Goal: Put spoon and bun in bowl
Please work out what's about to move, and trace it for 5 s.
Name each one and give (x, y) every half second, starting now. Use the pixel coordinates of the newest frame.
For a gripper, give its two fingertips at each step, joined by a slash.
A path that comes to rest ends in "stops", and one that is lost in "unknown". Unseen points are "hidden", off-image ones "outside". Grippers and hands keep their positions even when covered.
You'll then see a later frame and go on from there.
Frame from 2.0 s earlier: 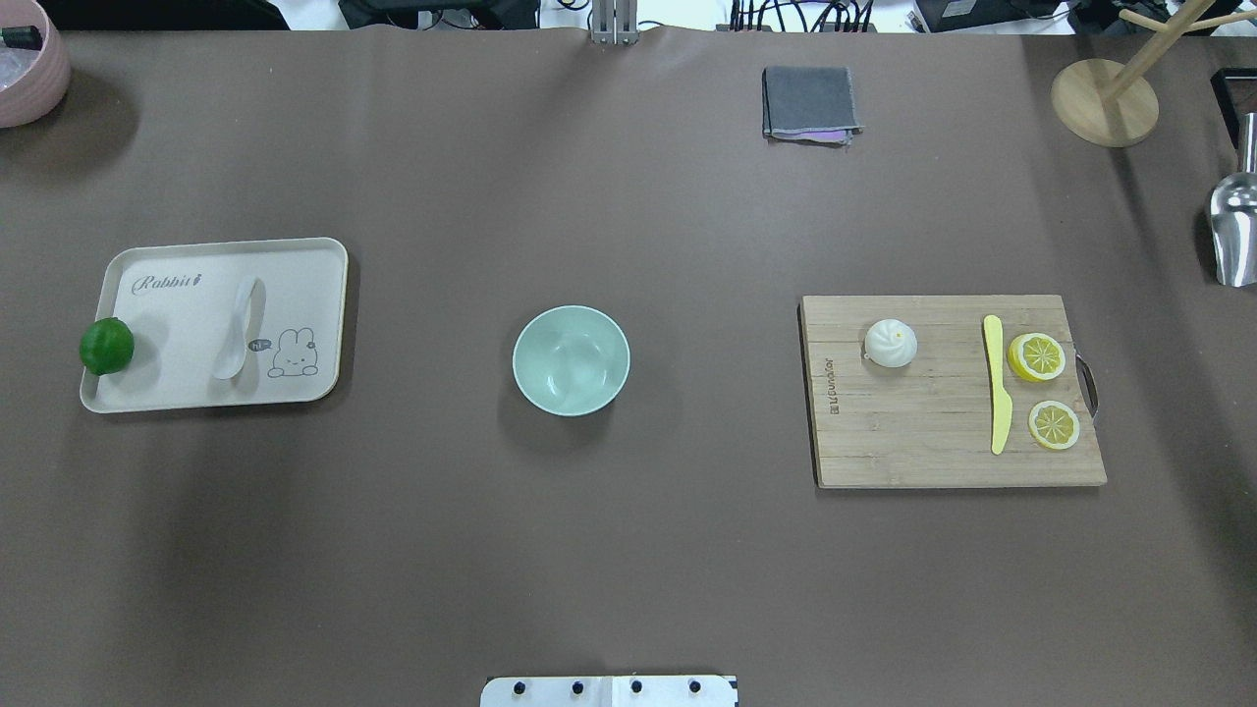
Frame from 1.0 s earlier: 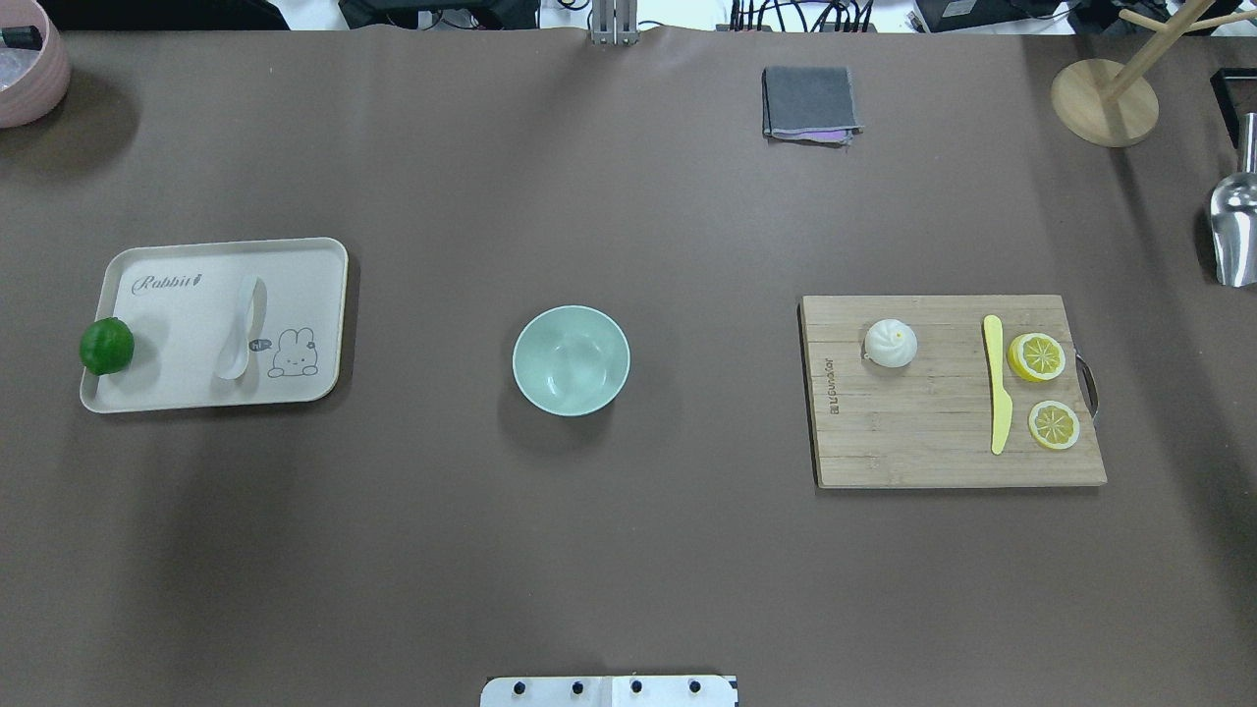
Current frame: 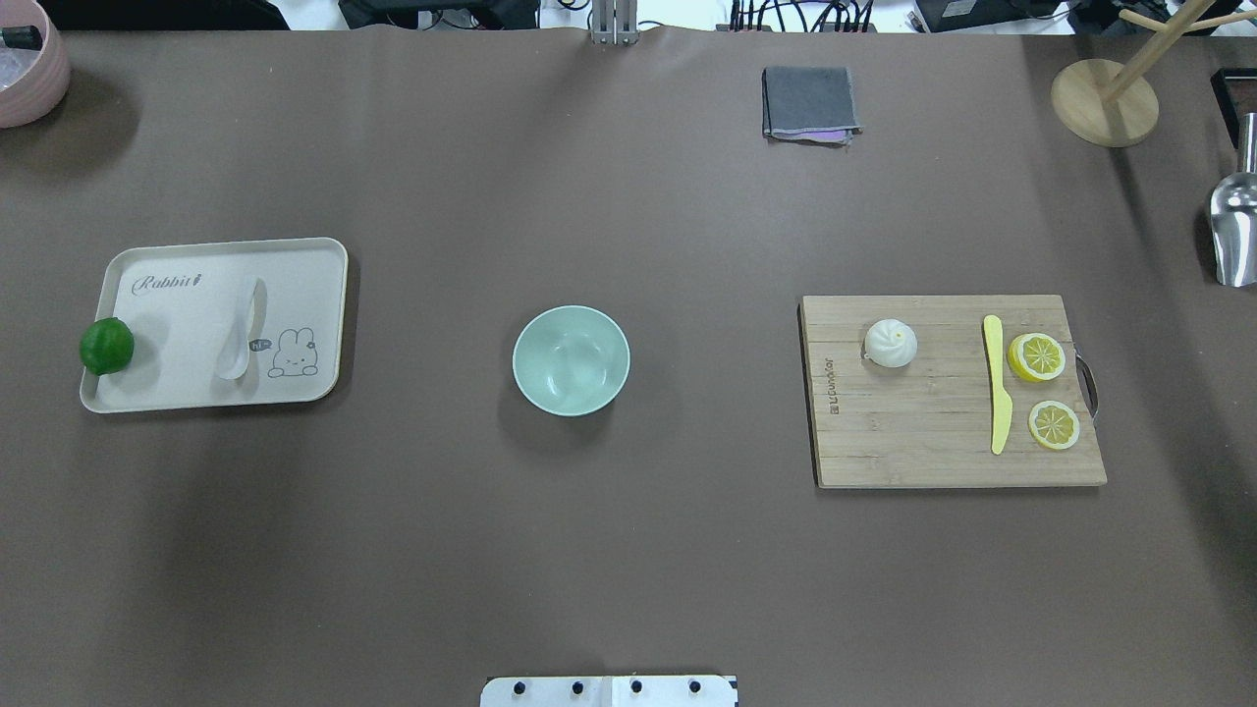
white ceramic spoon: (236, 332) (236, 332) (236, 332) (236, 332) (236, 332) (236, 332) (239, 338) (341, 326) (459, 315) (532, 333) (582, 347)
robot's left gripper: outside outside outside (52, 249)/(124, 254) (183, 272)/(240, 280) (226, 303)/(266, 311) (250, 309)/(260, 312) (352, 272)/(356, 272) (509, 290)/(514, 290) (573, 307)/(578, 307) (571, 297)/(592, 297)
robot's right gripper: outside outside (1229, 254)/outside (1109, 259)/(1177, 255) (997, 281)/(1066, 280) (955, 295)/(1023, 295) (948, 298)/(1016, 298) (911, 311)/(980, 312) (889, 329)/(958, 328) (868, 344)/(936, 341) (865, 344)/(931, 341)

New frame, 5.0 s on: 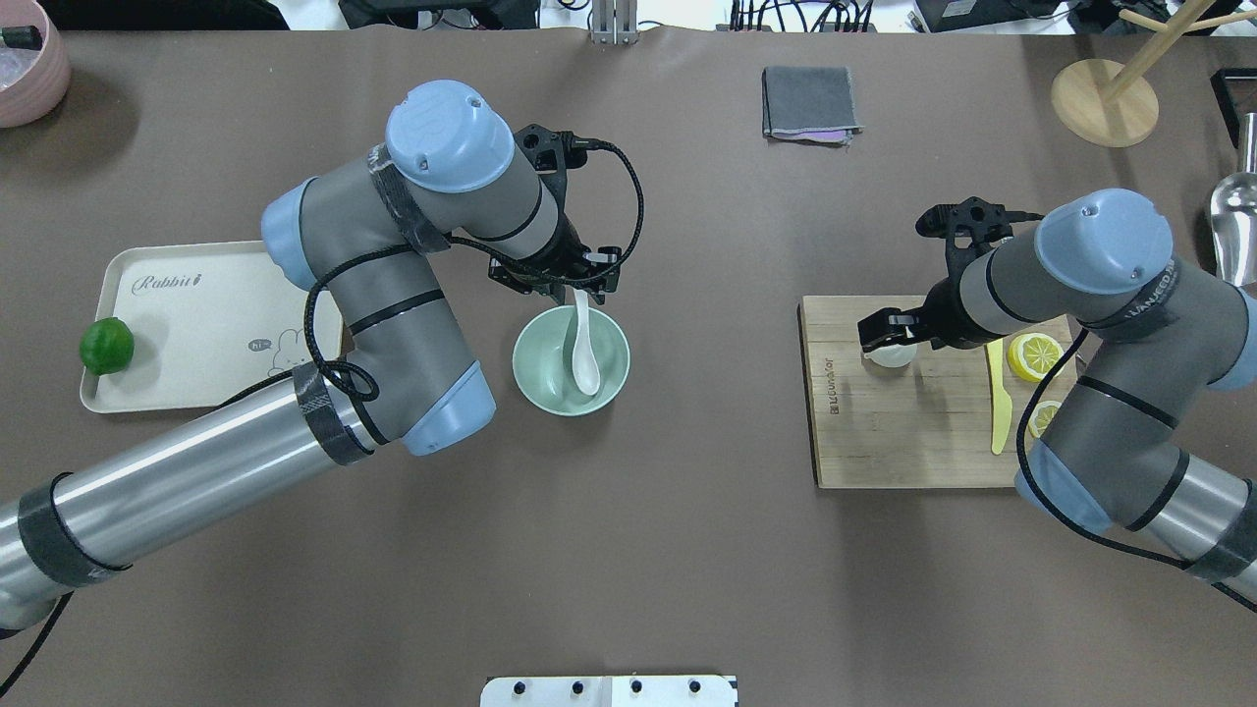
white steamed bun: (890, 344) (887, 342) (868, 333) (750, 318) (609, 336) (558, 351) (566, 379) stops
robot's left gripper: (568, 296)/(595, 296) (540, 278)/(611, 277) (519, 249)/(591, 247) (351, 205)/(418, 211) (221, 181)/(284, 193) (199, 179)/(263, 190) (184, 175)/(248, 184) (93, 133)/(164, 144) outside outside outside
robot's right gripper: (865, 343)/(931, 340) (874, 345)/(919, 342) (869, 334)/(877, 334) (754, 313)/(762, 313) (595, 331)/(603, 332) (546, 332)/(563, 335) (611, 346)/(685, 357) (811, 294)/(889, 299) (1068, 253)/(1144, 246) (1210, 245)/outside outside

